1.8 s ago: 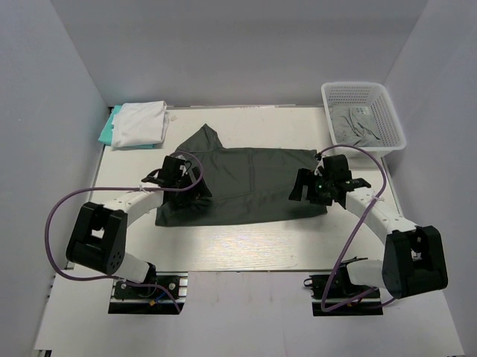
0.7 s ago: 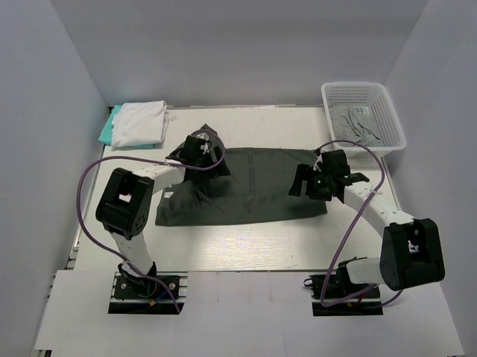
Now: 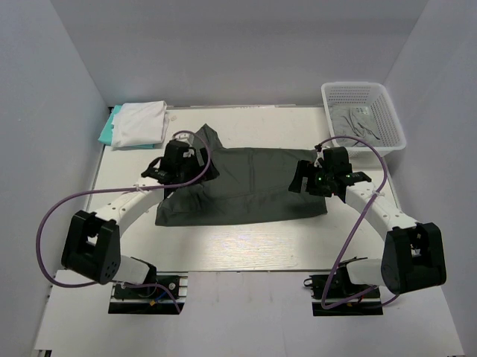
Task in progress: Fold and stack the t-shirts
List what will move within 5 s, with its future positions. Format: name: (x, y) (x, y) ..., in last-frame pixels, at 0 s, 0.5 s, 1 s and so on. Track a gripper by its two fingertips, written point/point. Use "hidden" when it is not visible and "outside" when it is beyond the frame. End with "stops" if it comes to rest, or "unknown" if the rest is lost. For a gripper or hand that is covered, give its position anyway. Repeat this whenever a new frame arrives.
robot's left gripper: (197, 179)/(218, 173) (203, 195)/(223, 189) (206, 186)/(226, 180) (202, 139)/(224, 135) (195, 129)/(214, 124) (196, 126)/(214, 125) (206, 126)/(206, 126) (205, 127)/(205, 127) (202, 130)/(202, 130) (200, 129)/(200, 129) (190, 137)/(190, 137)
robot's right gripper: (290, 188)/(310, 191) (289, 187)/(309, 190) (289, 190)/(308, 193) (293, 163)/(314, 167) (291, 153)/(311, 157) (290, 154)/(311, 158) (293, 150)/(314, 155) (295, 142)/(314, 148) (299, 145)/(316, 152) (309, 150)/(309, 150) (315, 153)/(315, 153)

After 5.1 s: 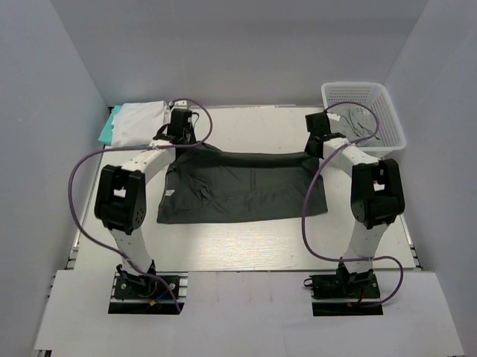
dark grey t-shirt: (241, 185) (242, 192) (244, 195) (243, 196) (243, 196) (244, 195) (245, 192) (244, 191) (238, 193) (238, 193) (256, 186)
robot's left gripper: (189, 141)/(189, 141) (183, 172)/(183, 172) (187, 202)/(188, 201) (170, 206)/(192, 194) (185, 196)/(206, 187) (185, 194)/(206, 185) (183, 194)/(203, 185) (181, 195)/(202, 186) (179, 196)/(200, 187) (180, 195)/(201, 186) (205, 151)/(225, 144)
robot's right gripper: (316, 152)/(316, 152) (315, 158)/(315, 158) (315, 164)/(315, 164) (324, 163)/(331, 166) (318, 170)/(322, 172) (317, 166)/(317, 166) (309, 143)/(309, 143) (315, 148)/(315, 148) (317, 172)/(332, 178) (286, 166)/(305, 170) (278, 199)/(295, 202)

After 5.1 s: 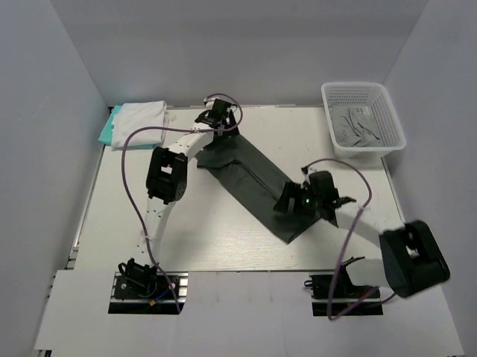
dark grey t-shirt: (258, 185) (257, 183) (251, 184) (249, 184) (249, 184) (249, 184) (249, 184) (249, 183) (250, 168) (249, 161) (249, 157)
robot's left gripper: (214, 142)/(233, 136) (257, 126)/(272, 123) (250, 119)/(266, 118) (225, 72)/(247, 70) (203, 200)/(223, 194) (211, 252)/(230, 248) (220, 251)/(231, 248) (225, 245)/(225, 245) (233, 214)/(233, 214) (232, 179)/(232, 179) (233, 160)/(233, 160)
robot's right gripper: (274, 208)/(292, 211) (252, 253)/(266, 244) (230, 256)/(241, 244) (237, 244)/(251, 231) (264, 251)/(283, 246) (263, 254)/(282, 253) (263, 251)/(275, 252) (269, 253)/(269, 253) (265, 219)/(265, 219) (269, 180)/(269, 180) (268, 161)/(268, 161)

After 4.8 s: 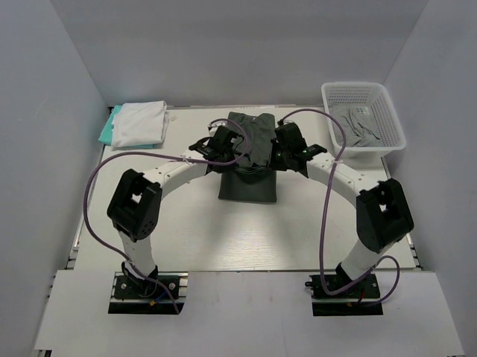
dark grey t-shirt: (249, 158) (248, 157) (248, 156) (248, 156) (248, 156) (248, 156) (249, 156) (250, 155) (250, 155) (244, 177) (245, 211)
robot's left gripper: (232, 167)/(232, 167) (230, 161)/(230, 161) (221, 151)/(241, 145) (203, 160)/(224, 153) (179, 193)/(200, 183) (178, 197)/(200, 187) (201, 194)/(222, 189) (219, 190)/(224, 189) (224, 191)/(224, 191) (221, 202)/(221, 202) (222, 206)/(222, 206)
robot's right gripper: (268, 165)/(268, 165) (266, 158)/(266, 158) (262, 147)/(272, 150) (249, 154)/(267, 155) (222, 158)/(236, 158) (221, 142)/(236, 144) (260, 168)/(279, 170) (262, 195)/(280, 199) (268, 197)/(268, 197) (272, 205)/(272, 205) (280, 212)/(280, 212)

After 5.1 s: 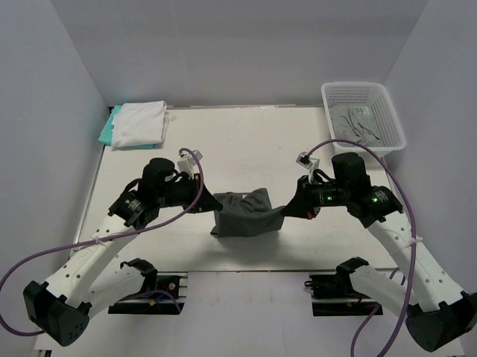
dark grey t-shirt: (246, 215) (243, 215) (242, 211) (240, 206) (239, 205) (239, 205) (239, 204) (239, 204) (239, 203) (240, 202) (240, 198)
robot's left gripper: (222, 205)/(222, 205) (217, 197)/(217, 197) (219, 181)/(219, 181) (214, 180)/(214, 180) (201, 171)/(222, 163) (221, 177)/(239, 171) (219, 181)/(236, 172) (207, 179)/(227, 172) (203, 210)/(225, 204) (208, 208)/(228, 201) (226, 197)/(226, 197)
robot's right gripper: (281, 212)/(281, 212) (278, 203)/(278, 203) (275, 190)/(275, 190) (270, 185)/(270, 185) (261, 168)/(276, 172) (254, 180)/(267, 182) (252, 180)/(264, 185) (253, 173)/(267, 174) (260, 185)/(274, 184) stops

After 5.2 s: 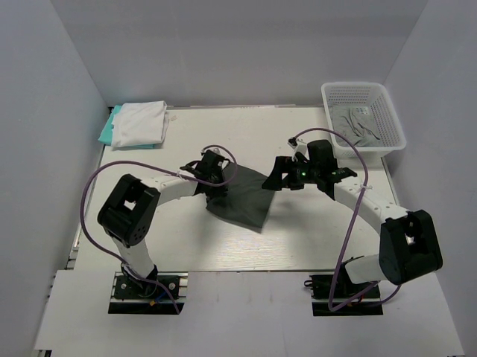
dark grey t-shirt: (240, 196) (217, 177) (198, 149) (182, 133) (168, 118) (155, 116) (146, 120) (141, 122) stops
robot's left gripper: (224, 193)/(224, 193) (199, 167)/(199, 167) (181, 131)/(181, 131) (165, 112)/(165, 112) (154, 96)/(154, 96) (139, 102)/(139, 102) (123, 113)/(123, 113) (108, 120)/(123, 116) (92, 120)/(113, 111) (158, 155)/(179, 146) (166, 178)/(187, 170)
robot's right gripper: (263, 185)/(278, 185) (266, 181)/(282, 179) (264, 175)/(281, 173) (259, 168)/(275, 167) (256, 164)/(271, 164) (254, 162)/(269, 162) (252, 158)/(267, 159) (251, 159)/(267, 160) (250, 159)/(266, 160) (261, 181)/(276, 181) (272, 206)/(288, 205)

